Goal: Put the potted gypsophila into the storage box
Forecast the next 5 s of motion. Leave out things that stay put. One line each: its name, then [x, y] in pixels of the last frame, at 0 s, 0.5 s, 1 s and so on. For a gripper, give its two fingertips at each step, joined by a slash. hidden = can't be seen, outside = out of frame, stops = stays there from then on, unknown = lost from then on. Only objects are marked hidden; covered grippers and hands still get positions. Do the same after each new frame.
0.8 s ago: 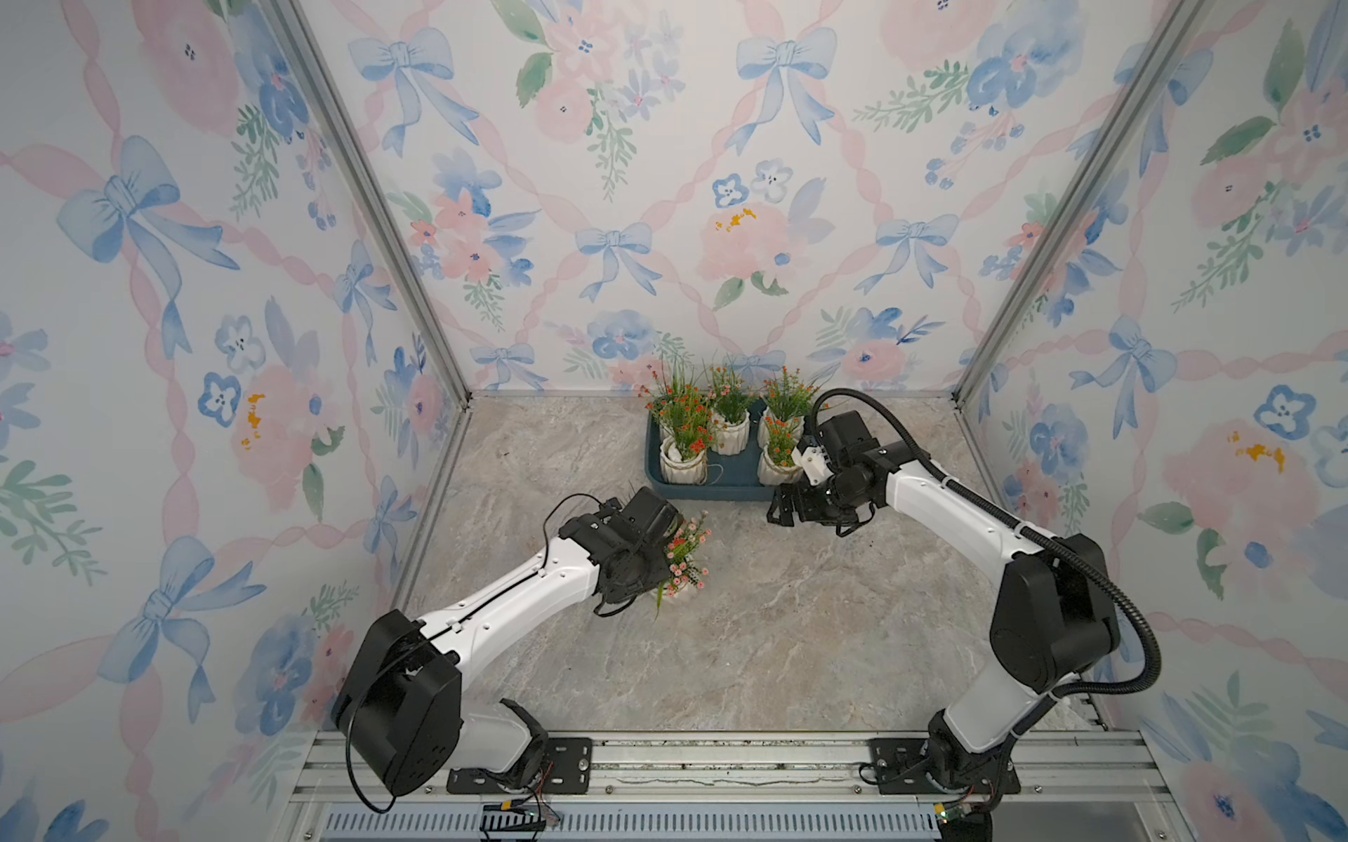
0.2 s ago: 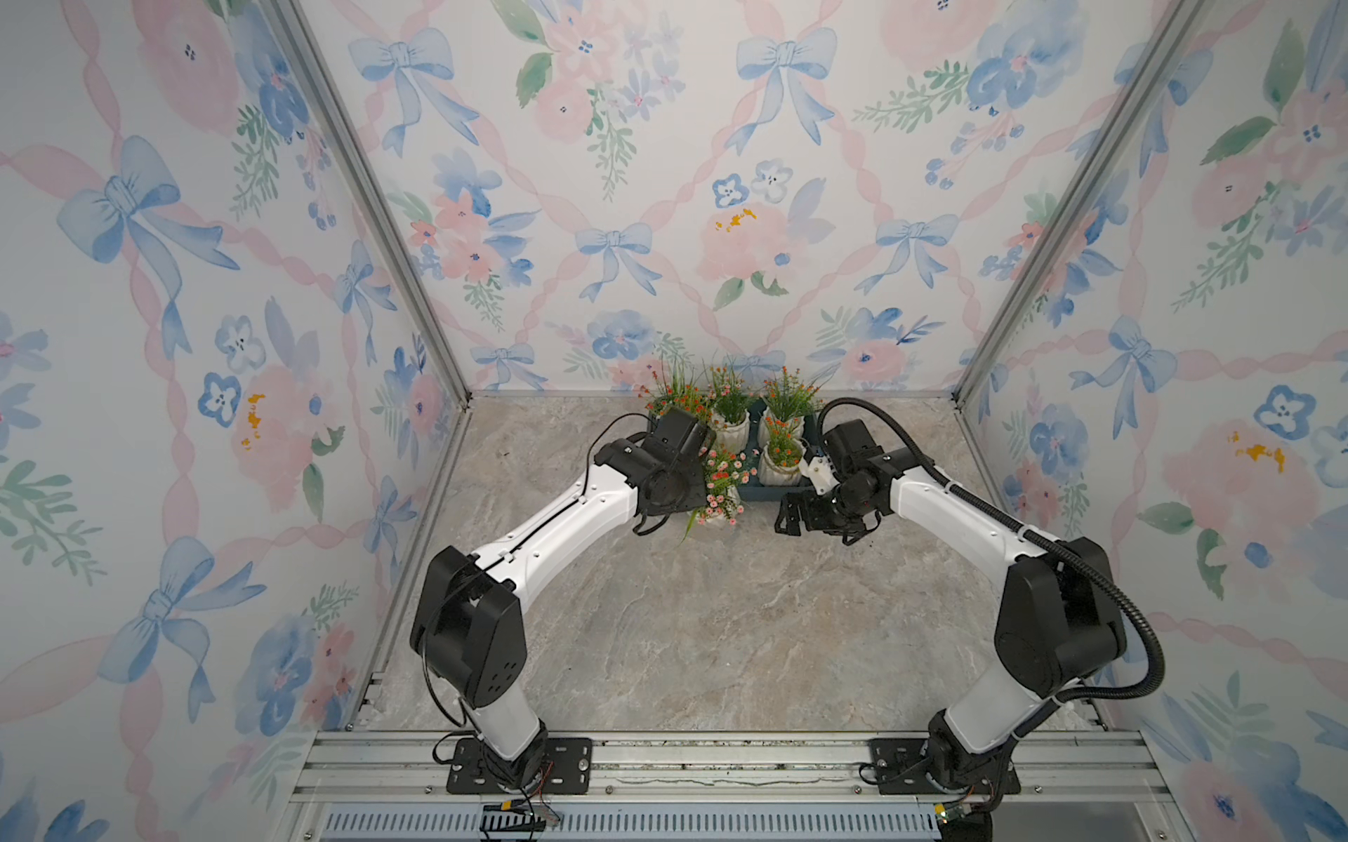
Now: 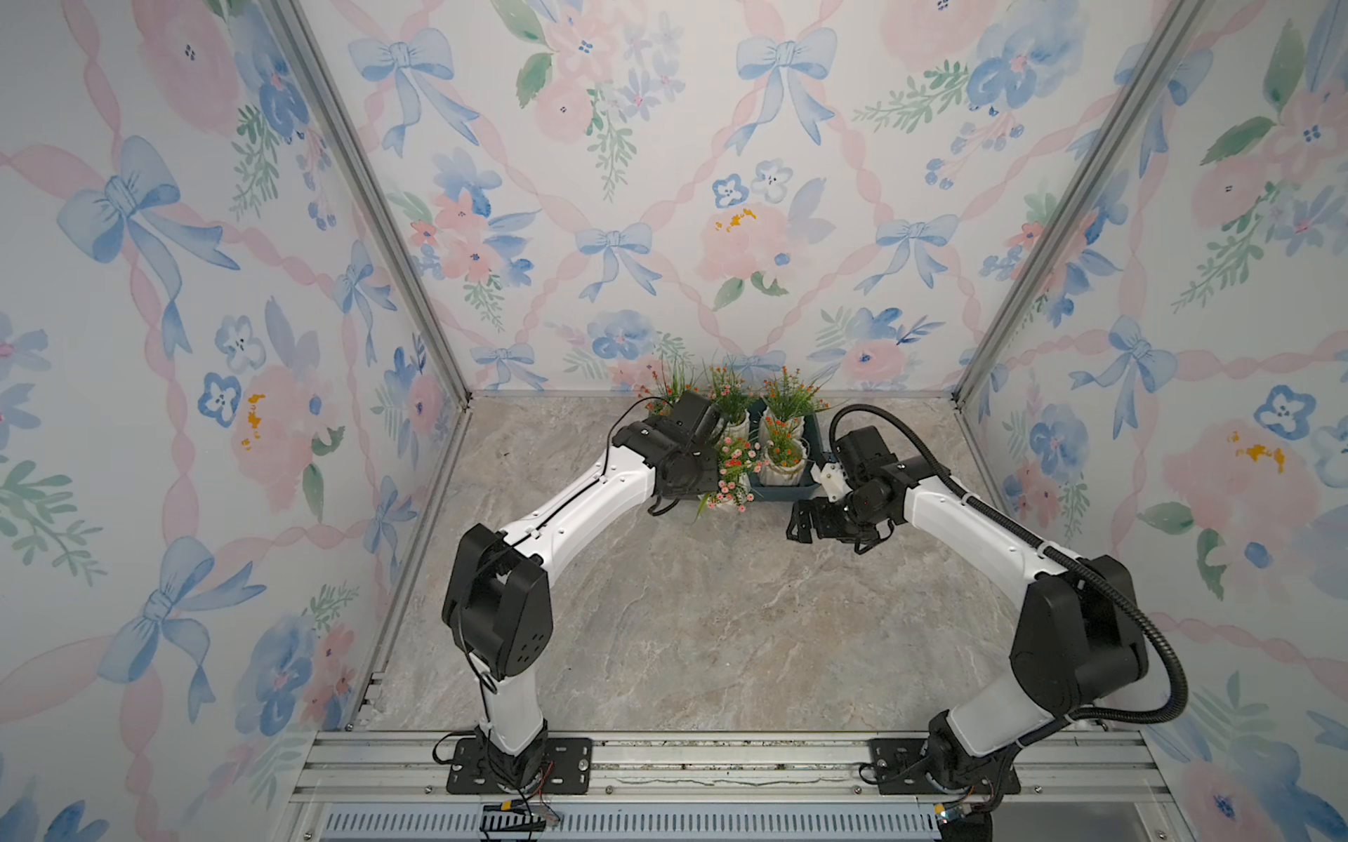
potted gypsophila with pink and red flowers: [727, 467] [741, 438] [739, 440] [739, 447] stops
robot's left gripper: [696, 480]/[700, 479] [717, 439]/[721, 439] [717, 437]/[721, 437] [712, 441]/[716, 442] [716, 449]/[720, 450] [715, 450]/[719, 451] [715, 452]/[719, 453] [712, 448]/[721, 450] [709, 446]/[724, 449] [691, 419]/[729, 427] [660, 378]/[707, 385]

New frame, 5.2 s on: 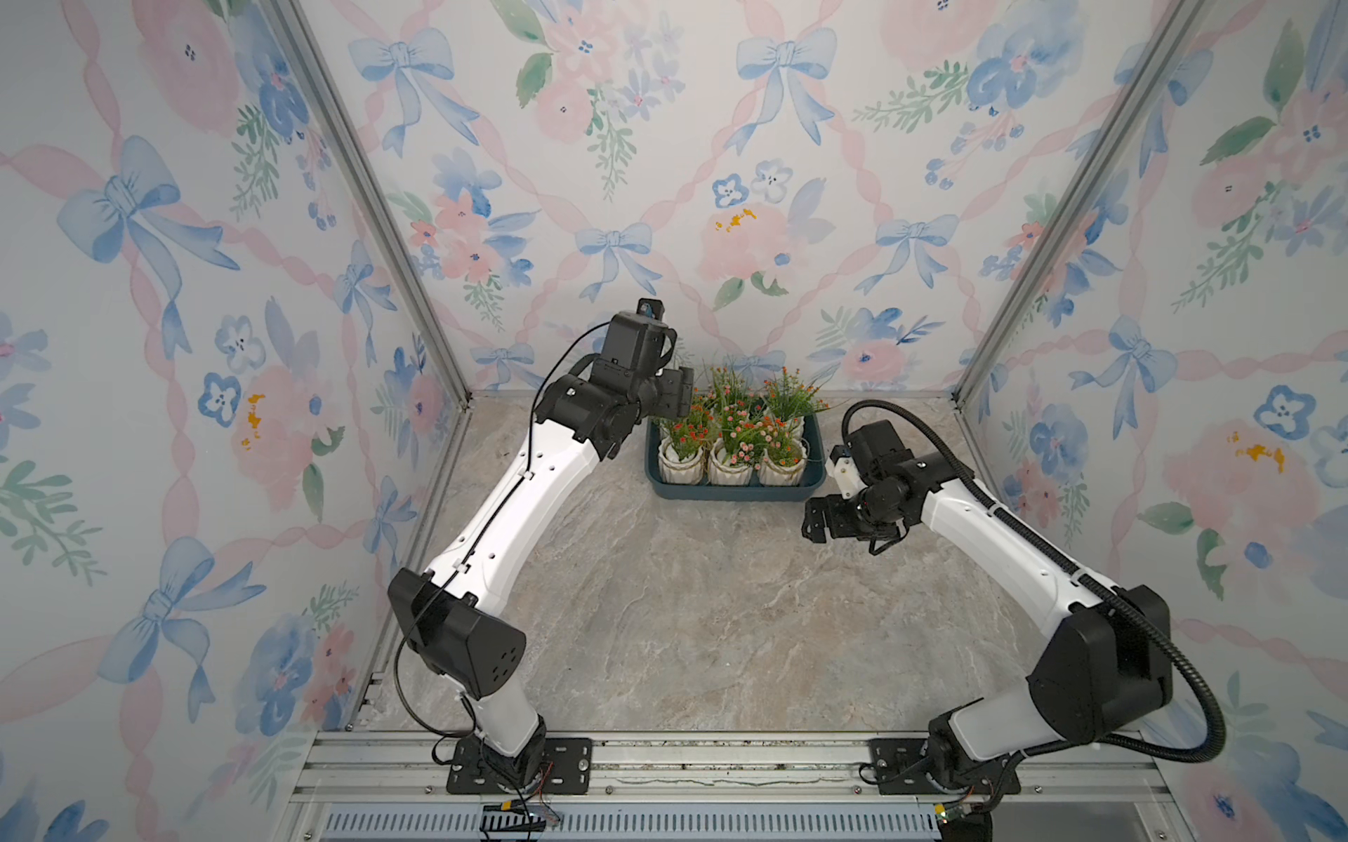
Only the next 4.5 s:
robot's left gripper: [635, 377]/[685, 383] [532, 411]/[599, 407] [506, 495]/[568, 487] [517, 510]/[573, 504] [519, 510]/[573, 505] [533, 507]/[586, 508] stops
robot's right gripper: [803, 533]/[854, 531] [804, 508]/[856, 505] [844, 501]/[903, 496] [880, 496]/[941, 500] [875, 491]/[933, 495] [867, 512]/[919, 516] [876, 535]/[929, 540] [873, 537]/[925, 541] [869, 526]/[920, 527] unknown

